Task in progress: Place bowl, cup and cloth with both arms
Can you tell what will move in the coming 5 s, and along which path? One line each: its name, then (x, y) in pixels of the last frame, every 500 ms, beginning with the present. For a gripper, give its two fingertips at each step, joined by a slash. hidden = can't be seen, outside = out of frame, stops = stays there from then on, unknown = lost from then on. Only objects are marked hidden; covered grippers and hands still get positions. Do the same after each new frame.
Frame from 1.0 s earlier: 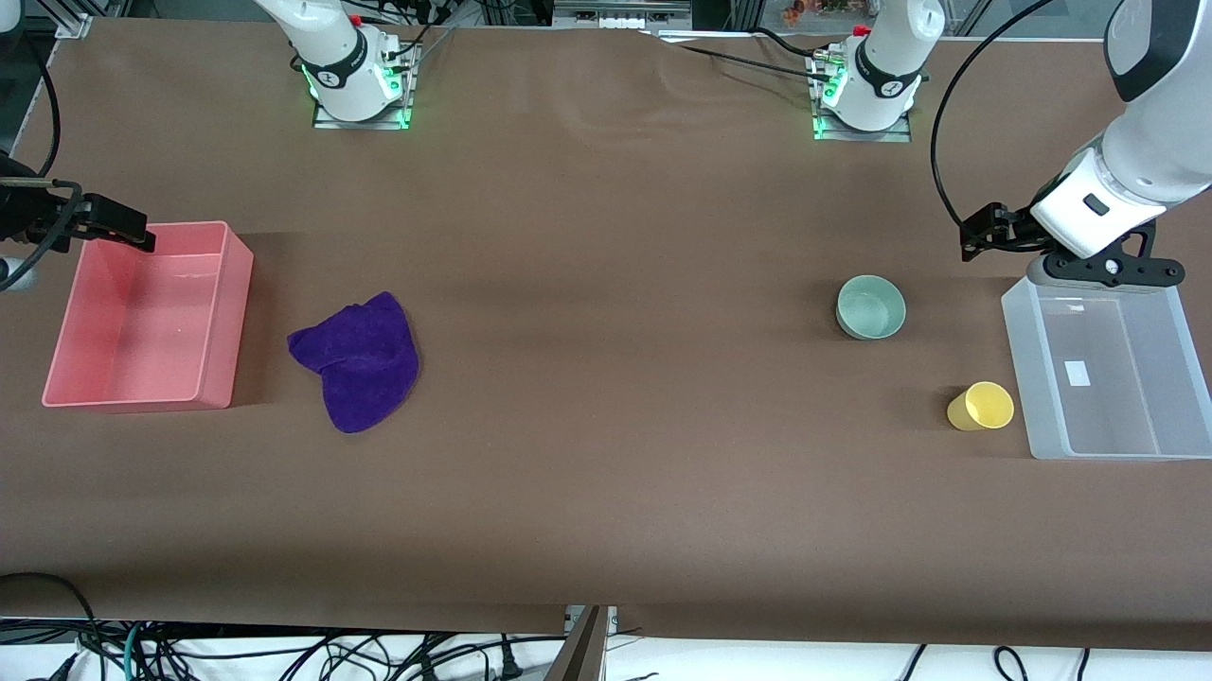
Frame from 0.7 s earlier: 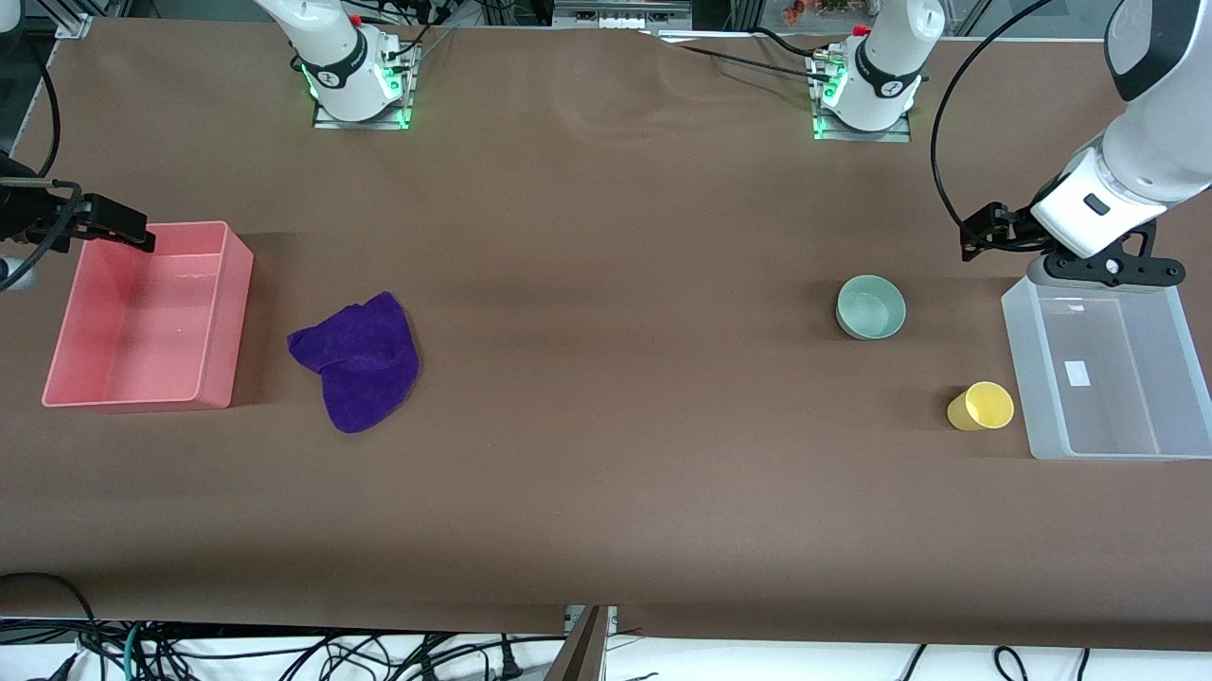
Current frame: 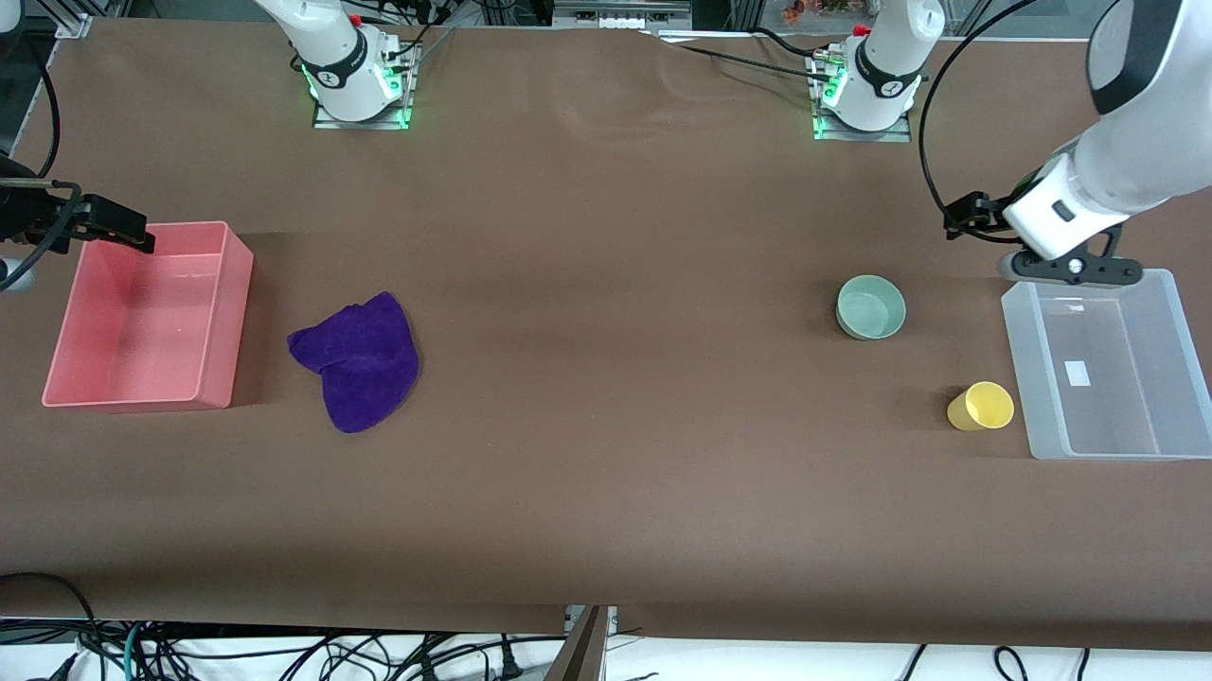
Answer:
green bowl: (871, 306) (871, 306) (871, 306) (871, 308) (875, 308) (945, 295) (1098, 302) (1102, 337) (1092, 352) stops
purple cloth: (360, 359) (360, 359) (360, 359) (360, 359) (360, 359) (360, 360) (361, 363) (339, 366) (187, 312) (116, 288) (123, 290)
robot's left gripper: (952, 233)/(1021, 239) (899, 277)/(958, 284) (877, 309)/(921, 339) (879, 324)/(899, 346) (890, 337)/(891, 338) (973, 318)/(974, 319) (1139, 324)/(1140, 325) (1131, 365)/(1132, 366) (1126, 374)/(1146, 395) (1063, 391)/(1097, 445) (999, 403)/(1021, 447)
robot's right gripper: (70, 246)/(148, 245) (77, 251)/(153, 250) (168, 327)/(231, 325) (275, 377)/(327, 371) (321, 363)/(369, 355) (329, 364)/(376, 354) (345, 364)/(367, 359) (330, 366)/(332, 365) (152, 308)/(156, 307) (30, 274)/(34, 272) (101, 282)/(104, 281)

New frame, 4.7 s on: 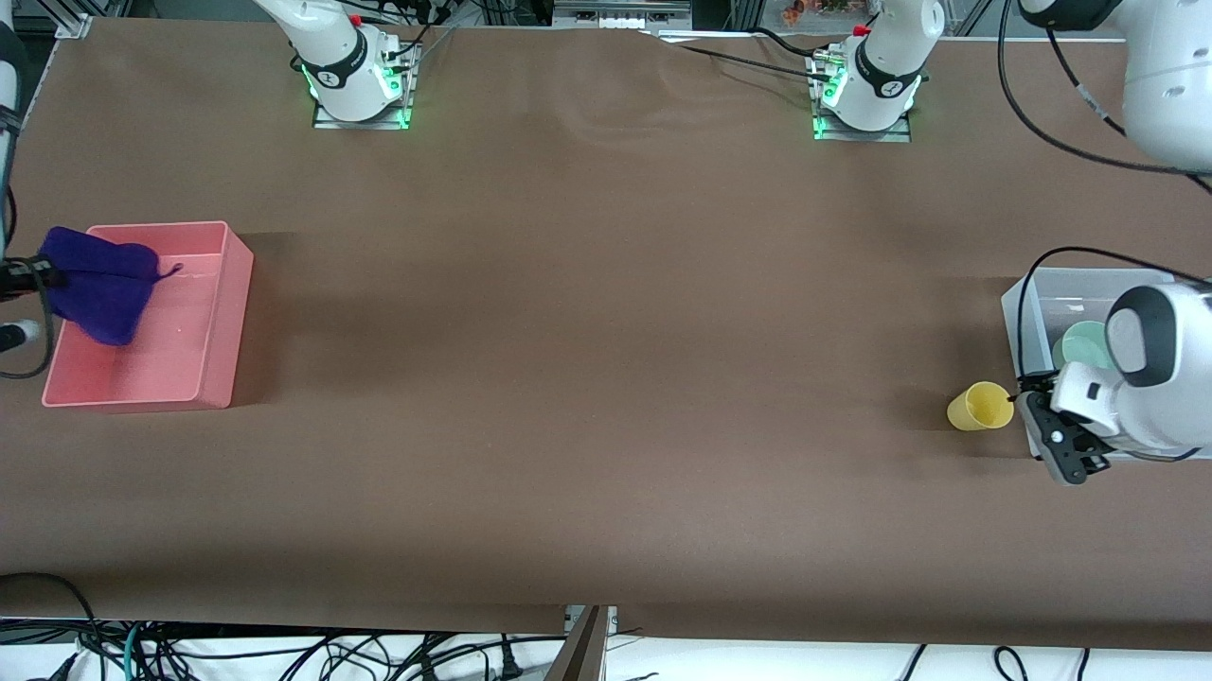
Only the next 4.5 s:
yellow cup: (981, 407) (985, 405) (988, 403) (1075, 364) (1126, 341) (1105, 349) (1106, 348) (1106, 348) hidden (1106, 348)
purple cloth: (100, 284) (138, 295) (176, 306) stops
robot's left gripper: (1017, 399)/(1044, 452) (986, 409)/(999, 437) (997, 423)/(998, 425) (1096, 374)/(1097, 376) (1154, 362)/(1155, 364) (1125, 356)/(1134, 374) (1128, 348)/(1166, 399) (1029, 347)/(1084, 378) (980, 303)/(1049, 328) (977, 297)/(1049, 306)
robot's right gripper: (59, 280)/(62, 278) (113, 278)/(117, 277) (73, 298)/(114, 281) (80, 298)/(151, 276) (32, 302)/(117, 282) (67, 252)/(146, 252) (73, 231)/(151, 232) (71, 231)/(148, 232) stops

